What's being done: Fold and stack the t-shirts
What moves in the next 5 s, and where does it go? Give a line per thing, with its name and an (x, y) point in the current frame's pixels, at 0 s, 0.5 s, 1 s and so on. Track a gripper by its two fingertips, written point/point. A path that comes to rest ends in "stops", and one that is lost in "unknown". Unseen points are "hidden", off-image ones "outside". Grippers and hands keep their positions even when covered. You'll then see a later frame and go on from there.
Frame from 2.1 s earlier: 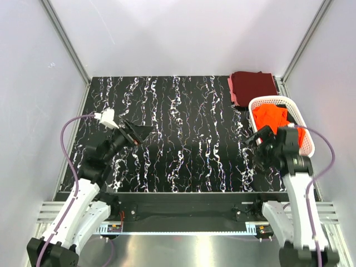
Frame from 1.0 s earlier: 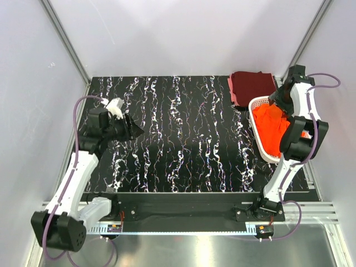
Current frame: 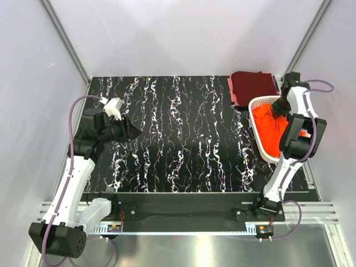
orange t-shirt: (277, 131) (266, 119) (223, 126) (179, 133) (178, 133) (178, 133) (178, 133) (172, 132) (132, 124) (140, 120) (160, 128)
robot's left gripper: (136, 132)/(141, 132) (135, 133)/(138, 133) (128, 131)/(135, 131) (130, 133)/(141, 133) (151, 135)/(160, 132) (154, 120)/(162, 118) (159, 125)/(165, 123) (155, 120)/(155, 120) (84, 63)/(84, 63) (127, 24)/(127, 24) (178, 87)/(187, 88)
robot's right gripper: (275, 118)/(275, 118) (278, 68)/(278, 68) (227, 30)/(227, 30) (218, 124)/(229, 129) (192, 123)/(203, 123) (188, 119)/(195, 119) (184, 123)/(193, 123) (188, 119)/(188, 119) (147, 142)/(147, 142) (176, 113)/(176, 113) (223, 131)/(224, 131)

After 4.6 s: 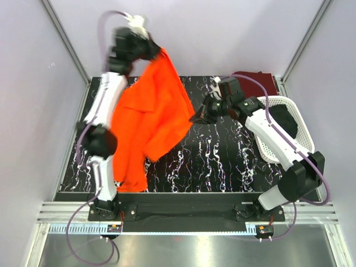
orange t-shirt: (147, 119) (165, 131) (180, 141) stops
robot's left gripper: (160, 48)/(160, 48) (167, 81)/(180, 81) (131, 127)/(144, 125) (128, 160)/(139, 154) (127, 165)/(139, 158) (127, 165)/(138, 159) (126, 167)/(137, 160) (122, 175)/(132, 166) (119, 180)/(129, 170) (118, 176)/(126, 166) (126, 174)/(129, 167)
robot's right gripper: (190, 121)/(190, 121) (227, 130)/(234, 134) (205, 149)/(214, 149) (192, 174)/(195, 173) (187, 158)/(191, 157) (187, 161)/(196, 159) (185, 165)/(192, 164) (186, 168)/(192, 166) (185, 166)/(191, 164) (190, 166)/(190, 166) (196, 170)/(196, 170)

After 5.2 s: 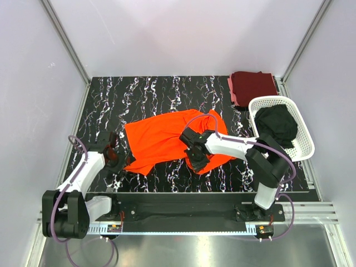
orange t-shirt: (178, 140) (175, 138) (172, 137) (164, 133) (156, 128) (158, 114) (154, 71) (162, 57) (166, 98) (148, 100) (159, 59)
robot's left gripper: (124, 172)/(128, 165) (123, 172)/(126, 165) (120, 155)/(120, 155) (90, 112)/(90, 112) (66, 83)/(66, 83) (78, 48)/(78, 48) outside (50, 10)/(50, 10) (12, 38)/(12, 38) (46, 15)/(46, 15) (59, 10)/(59, 10)
robot's right gripper: (197, 171)/(197, 171) (196, 171)/(196, 171) (201, 168)/(201, 168) (224, 141)/(224, 141) (261, 113)/(261, 113) (238, 67)/(238, 67) (227, 23)/(227, 23) (266, 10)/(266, 10) (339, 28)/(339, 28) (239, 5)/(239, 5) outside

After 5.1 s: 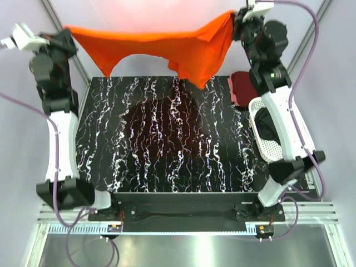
orange t-shirt: (166, 49) (169, 101) (164, 130) (164, 132) (167, 129) (169, 137) (159, 156) (167, 146) (164, 137) (164, 141) (163, 145)
robot's left gripper: (65, 29)/(65, 29) (89, 116)/(89, 116) (89, 158)/(89, 158) (91, 158)/(91, 158) (67, 104)/(67, 104) (18, 84)/(18, 84) (79, 92)/(79, 92) (102, 115)/(102, 115) (99, 101)/(99, 101) (102, 114)/(102, 114) (101, 119)/(101, 119)
robot's right gripper: (233, 13)/(233, 13) (225, 97)/(225, 97) (223, 151)/(223, 151) (222, 153)/(222, 153) (243, 109)/(243, 109) (301, 95)/(301, 95) (223, 73)/(223, 73) (201, 82)/(201, 82) (198, 74)/(198, 74) (201, 90)/(201, 90) (205, 108)/(205, 108)

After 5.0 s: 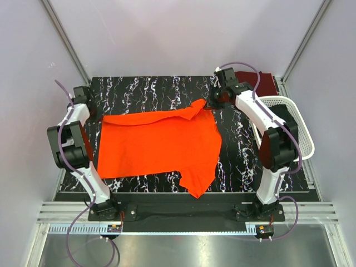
robot's left gripper: (101, 119)/(101, 119) (99, 125)/(99, 125) (100, 128)/(100, 128) (100, 132)/(101, 131) (98, 126)/(103, 121) (104, 123)/(106, 121) stops
robot's right gripper: (205, 108)/(205, 108) (208, 113)/(208, 113) (210, 124)/(210, 124) (210, 131)/(211, 131) (203, 106)/(213, 109) (209, 104)/(215, 107) (205, 105)/(210, 110) (207, 109)/(207, 109) (216, 109)/(216, 109) (219, 116)/(219, 116) (219, 113)/(225, 115)

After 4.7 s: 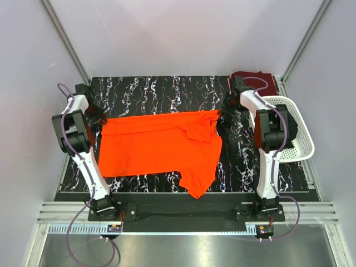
robot's left gripper: (104, 123)/(105, 122) (105, 122)/(107, 119) (109, 123)/(111, 120) (110, 123)/(112, 120) (110, 123)/(112, 120) (110, 123)/(112, 120) (110, 123)/(112, 120) (106, 123)/(112, 116) (106, 131)/(111, 125) (113, 145)/(119, 140) (119, 152)/(125, 147)
robot's right gripper: (219, 114)/(221, 115) (216, 116)/(223, 120) (206, 135)/(211, 138) (206, 137)/(210, 140) (207, 141)/(208, 141) (202, 137)/(202, 137) (202, 151)/(202, 151) (211, 121)/(220, 126) (211, 132)/(217, 135) (203, 167)/(211, 167) (207, 161)/(215, 163)

